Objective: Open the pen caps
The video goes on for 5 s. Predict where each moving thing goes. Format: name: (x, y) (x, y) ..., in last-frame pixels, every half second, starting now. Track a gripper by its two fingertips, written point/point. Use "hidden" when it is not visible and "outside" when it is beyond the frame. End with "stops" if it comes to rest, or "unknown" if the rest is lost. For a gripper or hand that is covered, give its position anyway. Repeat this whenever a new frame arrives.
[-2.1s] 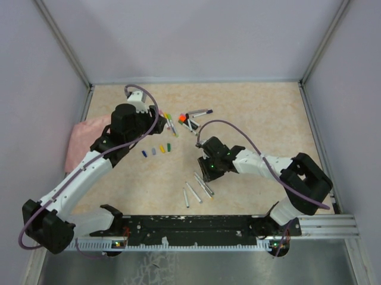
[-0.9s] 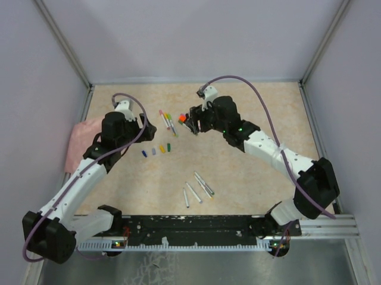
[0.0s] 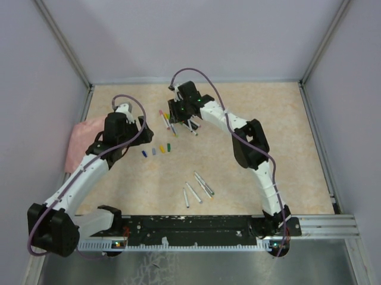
robot's left gripper: (135, 135)/(152, 133) (135, 133)/(151, 130) (136, 131)/(152, 129) (136, 131)/(152, 129) (136, 131)/(152, 128) (136, 131)/(152, 128) (136, 131)/(152, 128) (138, 127)/(154, 125) (155, 123)/(166, 119) (171, 123)/(178, 117) (173, 120)/(178, 117)
robot's right gripper: (170, 123)/(175, 121) (170, 126)/(174, 125) (172, 129)/(176, 129) (173, 131)/(175, 130) (175, 130)/(177, 130) (175, 131)/(178, 129) (177, 129)/(177, 129) (178, 128)/(178, 128) (181, 131)/(181, 131) (180, 133)/(181, 133) (179, 133)/(179, 133)

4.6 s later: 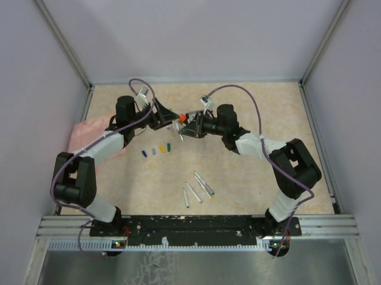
white pen body with light green end: (178, 127) (177, 129) (177, 131) (179, 131) (177, 131) (176, 131) (183, 143) (196, 152) (207, 158) (209, 160) (212, 167)
light green pen cap: (172, 112) (171, 114) (171, 116) (173, 115) (172, 116) (171, 116) (156, 86) hidden (177, 151) stops
robot's left gripper: (172, 122)/(179, 116) (174, 120)/(177, 117) (177, 119)/(177, 119) (180, 118)/(180, 118) (176, 115)/(178, 114) (176, 116)/(176, 116) (163, 85)/(163, 85) (163, 103)/(163, 103) (177, 149)/(177, 149) (177, 151)/(179, 151) (175, 150)/(181, 149)
robot's right gripper: (179, 131)/(180, 131) (178, 134)/(179, 134) (176, 136)/(180, 135) (174, 139)/(175, 139) (172, 138)/(173, 138) (172, 139)/(173, 139) (179, 149)/(179, 148) (194, 160)/(195, 160) (207, 169)/(207, 169) (208, 169)/(209, 169) (213, 177)/(213, 177)

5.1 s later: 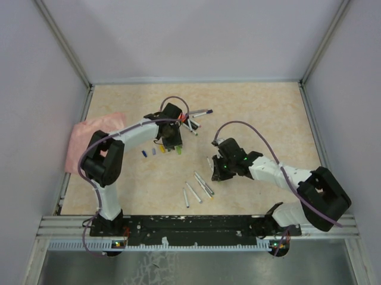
white pen body with light green end: (213, 169) (214, 175) (210, 179) stops
robot's left gripper: (175, 148)/(181, 147) (163, 127)/(179, 125) (156, 125)/(170, 123) (157, 125)/(170, 122) (155, 125)/(165, 123) (156, 122)/(162, 120) (156, 121)/(163, 119) (156, 121)/(163, 119) (156, 122)/(163, 120) (158, 122)/(165, 120) (159, 122)/(164, 121)
robot's right gripper: (214, 179)/(214, 179) (215, 184)/(217, 184) (211, 185)/(215, 183) (211, 184)/(216, 182) (205, 172)/(209, 170) (194, 147)/(198, 146) (195, 143)/(199, 142) stops

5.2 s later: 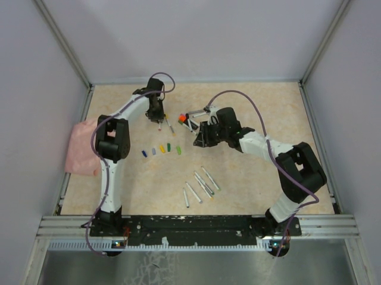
white pen body with pink end: (160, 121) (156, 122) (165, 114) (174, 109) (182, 111) (185, 112) (185, 112) (185, 118) (185, 125) stops
pink pen cap: hidden hidden hidden (175, 95) (184, 96) (187, 97) (186, 96) (185, 103) (183, 109) (182, 112) hidden
robot's left gripper: (159, 123)/(161, 122) (152, 128)/(153, 128) (155, 117)/(155, 117) (175, 113)/(175, 113) (183, 114)/(183, 114) (185, 115)/(185, 115) (184, 115)/(185, 117) (169, 98)/(174, 101) (168, 97)/(174, 97) (183, 106)/(186, 107) (186, 106)/(188, 108)
robot's right gripper: (194, 144)/(198, 143) (193, 144)/(197, 143) (189, 128)/(193, 126) (191, 115)/(197, 112) (185, 103)/(191, 102) (180, 108)/(184, 107) (180, 108)/(181, 108) (181, 115)/(181, 115) (180, 122)/(181, 122) stops

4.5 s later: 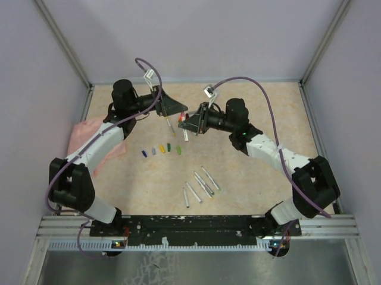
white pen body with pink end: (185, 127) (185, 126) (185, 125) (187, 118) (189, 136) (195, 147) (208, 158) (215, 164) (217, 165) (218, 168) (219, 171)
pink pen cap: (182, 112) hidden hidden hidden hidden (173, 99) hidden (189, 146) stops
robot's left gripper: (183, 106)/(186, 107) (186, 106)/(188, 108) (190, 110)/(190, 110) (190, 100)/(190, 100) (176, 75)/(176, 75) (174, 99)/(174, 99) (189, 131)/(189, 131) (189, 148)/(189, 148) (188, 147)/(190, 146) (187, 148)/(189, 147) (185, 128)/(190, 128)
robot's right gripper: (179, 124)/(180, 124) (180, 122)/(181, 122) (180, 122)/(180, 122) (181, 117)/(182, 116) (183, 142)/(184, 142) (190, 145)/(191, 145) (204, 156)/(205, 156) (212, 162)/(213, 162) (213, 162)/(214, 162) (215, 167)/(216, 167) (216, 170)/(218, 170)

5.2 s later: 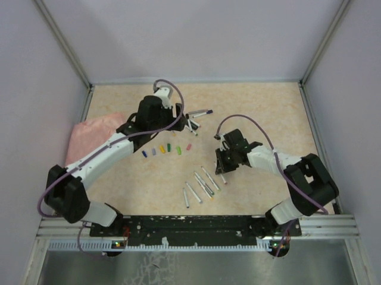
white pen with yellow-orange cap: (170, 124) (170, 124) (170, 124) (170, 124) (170, 124) (170, 124) (170, 124) (169, 124) (167, 125) (162, 117) (168, 115)
robot's left gripper: (170, 117)/(186, 119) (154, 117)/(172, 118) (155, 119)/(173, 119) (156, 121)/(174, 121) (157, 128)/(174, 126) (159, 126)/(170, 124) (163, 122)/(171, 121) (166, 125)/(171, 124) (167, 124)/(167, 124) (160, 118)/(161, 117) (168, 116)/(168, 116)
robot's right gripper: (217, 172)/(219, 172) (216, 174)/(218, 173) (216, 174)/(218, 173) (214, 168)/(217, 167) (210, 153)/(214, 152) (210, 134)/(217, 133) (209, 133)/(215, 132) (208, 134)/(214, 133) (208, 134)/(214, 133) (206, 134)/(212, 134) (199, 118)/(203, 117)

